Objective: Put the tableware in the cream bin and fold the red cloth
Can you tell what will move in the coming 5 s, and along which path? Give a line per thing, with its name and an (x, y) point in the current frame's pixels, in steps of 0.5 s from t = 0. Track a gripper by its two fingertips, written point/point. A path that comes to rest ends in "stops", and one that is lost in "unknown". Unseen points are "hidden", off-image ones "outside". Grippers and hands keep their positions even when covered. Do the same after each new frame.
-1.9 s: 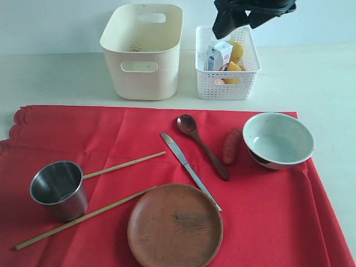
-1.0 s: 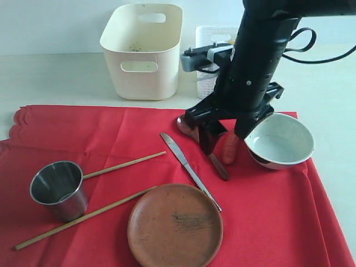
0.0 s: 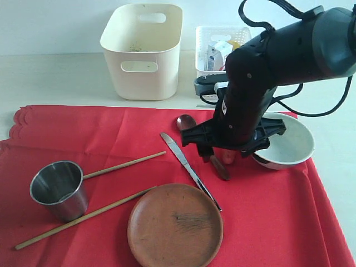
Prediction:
red sausage: (231, 146) (228, 145) (224, 143) (220, 140) (220, 139) (222, 137) (223, 120) (216, 53) (229, 32) (234, 30) (237, 38)
robot's right gripper: (204, 158)/(240, 153) (203, 156)/(238, 154) (197, 155)/(228, 155) (191, 146)/(221, 153) (196, 140)/(223, 156) (205, 145)/(220, 154) (204, 131)/(219, 141) (188, 76)/(206, 82) (230, 36)/(245, 39) (223, 49)/(238, 47) (229, 58)/(243, 56)

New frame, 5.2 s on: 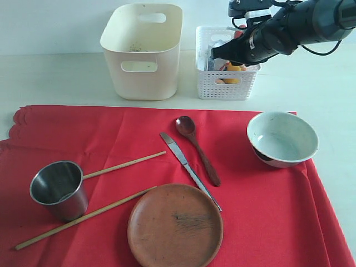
steel cup: (60, 191) (60, 191) (60, 191) (60, 191) (60, 191) (60, 191) (57, 189) (47, 180) (36, 166) (35, 162) (55, 142)
robot's right gripper: (229, 58)/(244, 57) (228, 53)/(254, 50) (250, 19)/(267, 16) (144, 71)/(151, 68) (67, 138)/(87, 117) (54, 185)/(76, 153) (64, 184)/(75, 168) (65, 176)/(67, 173) (44, 145)/(46, 142) (45, 143)/(47, 141) (69, 128)/(71, 126)

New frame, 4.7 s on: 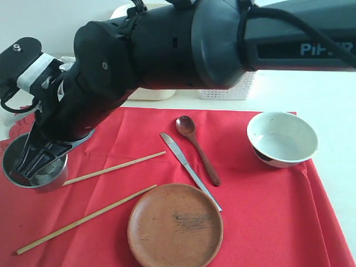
steel cup: (35, 162) (69, 129) (80, 19) (121, 21) (138, 22) (137, 22) (137, 23) (133, 59) (135, 60) stops
robot's right gripper: (45, 143)/(48, 141) (80, 114)/(82, 113) (97, 6)/(100, 6) (152, 2)/(154, 2) (152, 18)/(154, 18) (151, 18)/(153, 18) (151, 18)/(154, 18) (140, 18)/(164, 13) (164, 6)/outside (229, 94)/(259, 83) (238, 137)/(267, 127)

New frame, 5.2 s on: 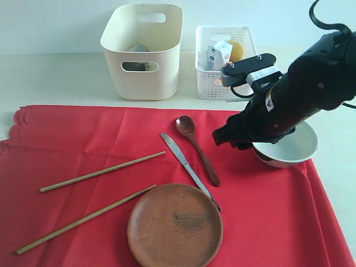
steel cup: (136, 60) (136, 60) (136, 60) (136, 60) (136, 60) (136, 60) (136, 60) (137, 60) (144, 61) (146, 63) (146, 63)
white ceramic bowl: (283, 140) (278, 142) (274, 125) (224, 41) (178, 6) (157, 18) (158, 21) (160, 22) (154, 29) (141, 38) (140, 38)
robot's right gripper: (230, 142)/(258, 133) (232, 163)/(252, 155) (242, 145)/(245, 144) (194, 0)/outside outside (138, 4)/(140, 3) (138, 10)/(141, 10) (140, 13)/(142, 13) (133, 20)/(154, 14) outside (175, 51)/(210, 40)

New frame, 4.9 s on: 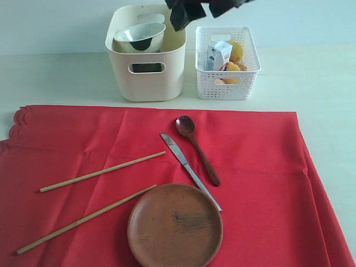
dark wooden spoon: (197, 147) (197, 147) (198, 147) (200, 147) (203, 143) (203, 127) (199, 101) (198, 99) (194, 82) (181, 59) (169, 35)
robot's right gripper: (174, 26)/(210, 15) (191, 120)/(223, 108) (193, 151)/(222, 139) (195, 151)/(213, 143) (201, 151)/(207, 147) (199, 131)/(204, 129) (194, 106)/(199, 104) (193, 105)/(198, 103) (188, 88)/(194, 88) (188, 82)/(193, 82) (169, 33)/(174, 33)

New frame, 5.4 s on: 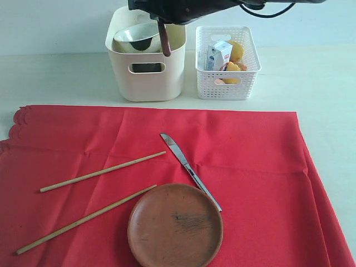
dark wooden spoon: (159, 17) (157, 10) (152, 16) (146, 27) stops
robot's right gripper: (152, 15)/(157, 16) outside outside (138, 5)/(161, 5) outside (188, 46)/(212, 38) (192, 104)/(215, 96) (163, 187)/(181, 170) (164, 168)/(183, 152) (169, 172)/(186, 156) (180, 172)/(196, 157)

